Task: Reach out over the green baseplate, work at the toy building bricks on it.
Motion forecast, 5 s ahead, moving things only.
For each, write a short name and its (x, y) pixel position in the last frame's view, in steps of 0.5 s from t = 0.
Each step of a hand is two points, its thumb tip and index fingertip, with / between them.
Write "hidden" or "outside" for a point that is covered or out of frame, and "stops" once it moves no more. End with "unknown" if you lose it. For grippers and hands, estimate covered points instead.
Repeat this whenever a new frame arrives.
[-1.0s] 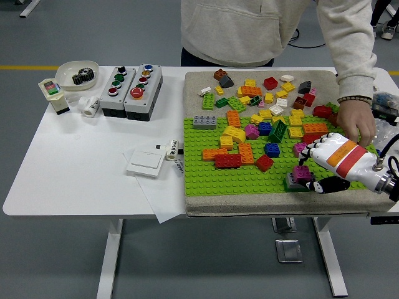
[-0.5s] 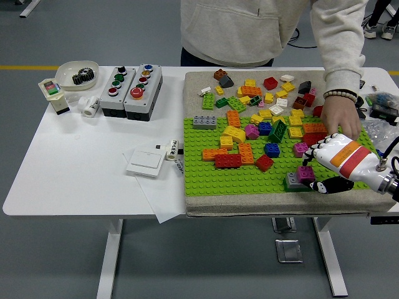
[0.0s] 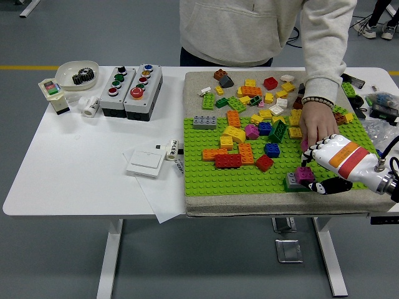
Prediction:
magenta square brick: (308, 146) hidden hidden hidden (315, 154) (315, 154) hidden (315, 154) stops
long red rounded brick: hidden (315, 140) (321, 138) (346, 136) (354, 143) hidden hidden (352, 143) stops
white five-fingered robot hand: (302, 183)/(303, 166) (302, 183)/(303, 166) (303, 183)/(304, 166) (305, 184)/(304, 166) (307, 187)/(298, 162) (304, 184)/(295, 155) (301, 187)/(295, 161) (301, 193)/(298, 172) (302, 195)/(302, 174) (303, 197)/(303, 177) (303, 199)/(303, 180)
human hand: (304, 141)/(311, 149) (313, 135)/(320, 147) (322, 127)/(328, 140) (346, 127)/(354, 141) (352, 132)/(360, 148) (351, 130)/(359, 146) (353, 120)/(364, 131) (324, 88)/(332, 95) (267, 74)/(275, 83) (233, 71)/(244, 81) (199, 49)/(204, 54)

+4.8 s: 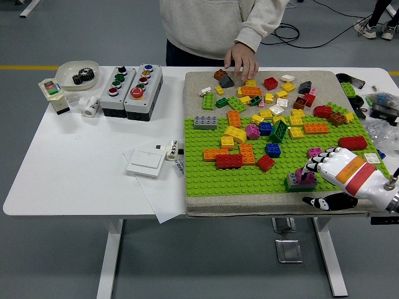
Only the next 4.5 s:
white five-fingered robot hand: (303, 199)/(303, 179) (302, 201)/(303, 181) (303, 197)/(304, 177) (313, 178)/(315, 158) (336, 152)/(339, 131) (349, 140)/(355, 117) (342, 135)/(351, 115) (387, 125)/(367, 115) (394, 135)/(372, 123) (397, 144)/(372, 126)
human hand: (226, 67)/(236, 75) (158, 21)/(156, 22) outside outside outside outside outside outside outside outside

